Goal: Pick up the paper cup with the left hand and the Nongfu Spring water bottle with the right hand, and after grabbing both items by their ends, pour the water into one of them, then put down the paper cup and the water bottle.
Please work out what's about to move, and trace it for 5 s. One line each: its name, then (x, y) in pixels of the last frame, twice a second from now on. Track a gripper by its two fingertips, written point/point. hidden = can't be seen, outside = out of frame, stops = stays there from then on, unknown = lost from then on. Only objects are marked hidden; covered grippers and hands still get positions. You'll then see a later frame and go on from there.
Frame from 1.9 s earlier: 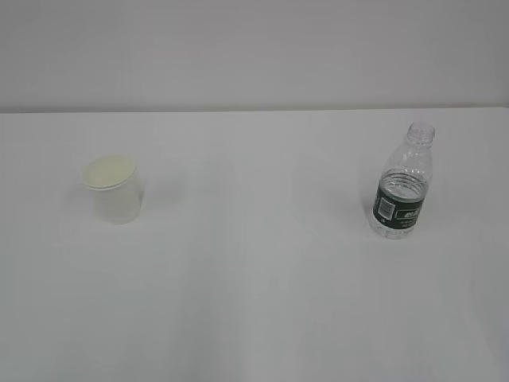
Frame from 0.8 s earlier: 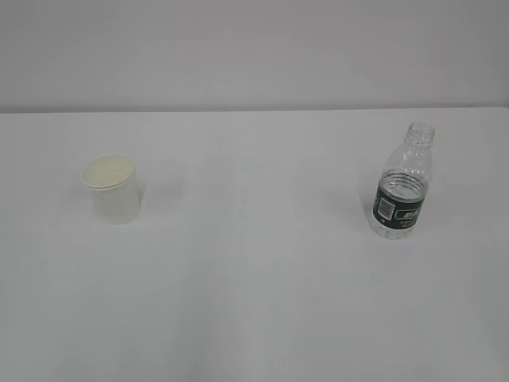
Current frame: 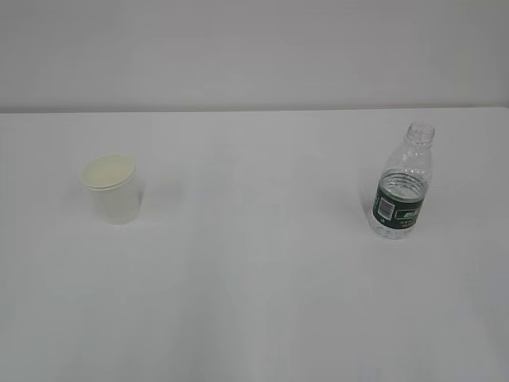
robot's left gripper: outside outside outside outside outside/(36, 17) (24, 88)/(69, 84) (24, 128)/(66, 126) (48, 152)/(89, 154) (69, 187)/(108, 191) (70, 187)/(108, 192) (74, 199)/(111, 204)
robot's right gripper: outside outside outside outside outside outside (497, 114)/outside (452, 145)/(500, 137) (428, 175)/(474, 172) (409, 209)/(451, 206) (386, 209)/(425, 206)

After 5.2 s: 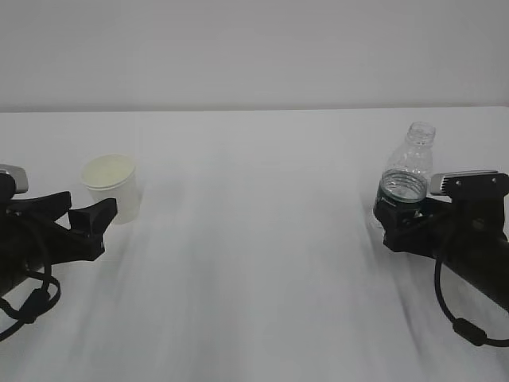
clear water bottle with green label: (403, 184) (396, 175) (393, 170) (393, 170) (394, 170) (394, 170) (394, 170) (396, 170) (399, 169) (408, 168) (417, 167)
robot's right gripper: (381, 211)/(418, 207) (374, 199)/(410, 195) (368, 195)/(409, 190) (366, 185)/(407, 181) (366, 176)/(406, 172) (364, 190)/(404, 185) (365, 187)/(404, 183) (367, 183)/(403, 179) (369, 183)/(397, 179) (371, 186)/(396, 179) (386, 180)/(414, 173)

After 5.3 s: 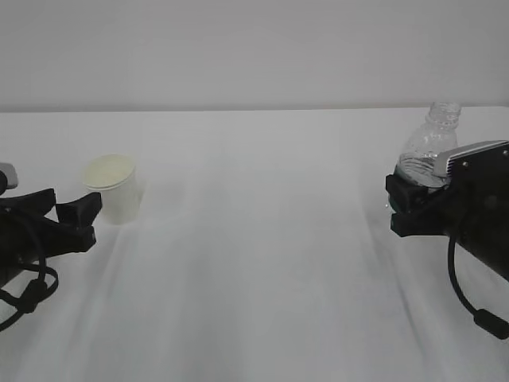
white paper cup: (113, 189) (113, 189) (119, 185) (122, 182) (124, 181) (125, 181) (125, 181) (135, 177) (155, 170) (176, 164) (210, 191)
robot's left gripper: (58, 195)/(96, 198) (80, 185)/(128, 192) (93, 191)/(139, 196) (98, 185)/(143, 188) (107, 179)/(150, 181) (113, 176)/(154, 178) (114, 174)/(152, 175) (118, 174)/(149, 175) (141, 174)/(169, 180) (179, 154)/(203, 168) (219, 184)/(237, 199)

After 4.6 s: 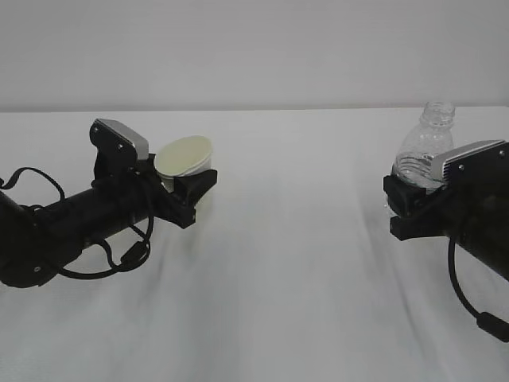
white paper cup: (186, 171) (216, 196) (277, 208) (297, 215) (304, 227) (324, 231) (328, 232) (338, 235) (356, 239) (356, 242) (358, 243)
clear water bottle with green label: (420, 166) (424, 168) (433, 158) (443, 153) (452, 157) (458, 158) (453, 168) (457, 176) (459, 177) (456, 180) (454, 182)
robot's left gripper: (189, 161)/(212, 174) (227, 186)/(244, 202) (286, 198)/(300, 219) (307, 205)/(322, 228) (311, 216)/(323, 241) (338, 217)/(351, 245) (338, 217)/(351, 245) (357, 225)/(370, 255) (373, 219)/(387, 249) (372, 218)/(386, 247) (373, 225)/(387, 254)
robot's right gripper: (390, 184)/(419, 174) (393, 185)/(422, 175) (400, 178)/(430, 168) (410, 173)/(441, 163) (419, 181)/(450, 170) (423, 185)/(455, 171) (426, 194)/(453, 170) (436, 195)/(460, 166) (441, 196)/(461, 164) (443, 197)/(459, 163) (445, 193)/(457, 158)

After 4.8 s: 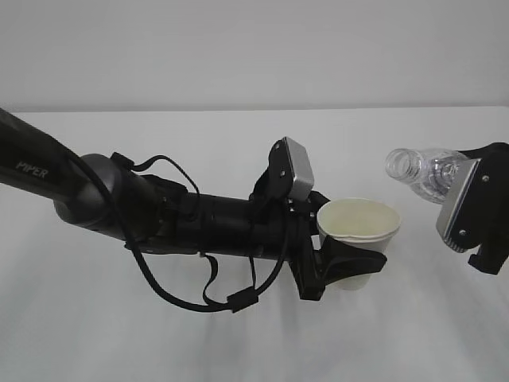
white paper cup: (356, 244) (360, 242) (363, 244) (364, 247) (366, 251) stops
clear water bottle with green label: (455, 182) (454, 181) (453, 178) (451, 175) (450, 171) (452, 168) (452, 165) stops
robot's left gripper: (370, 229)/(384, 258) (375, 228)/(388, 258) (380, 231)/(392, 262) (381, 234)/(392, 266) (384, 236)/(394, 268) stops
robot's right gripper: (444, 194)/(458, 159) (445, 191)/(456, 156) (447, 188)/(456, 152) (448, 182)/(455, 146) (449, 178)/(455, 142) (451, 173)/(456, 138) (452, 168)/(456, 133) stops

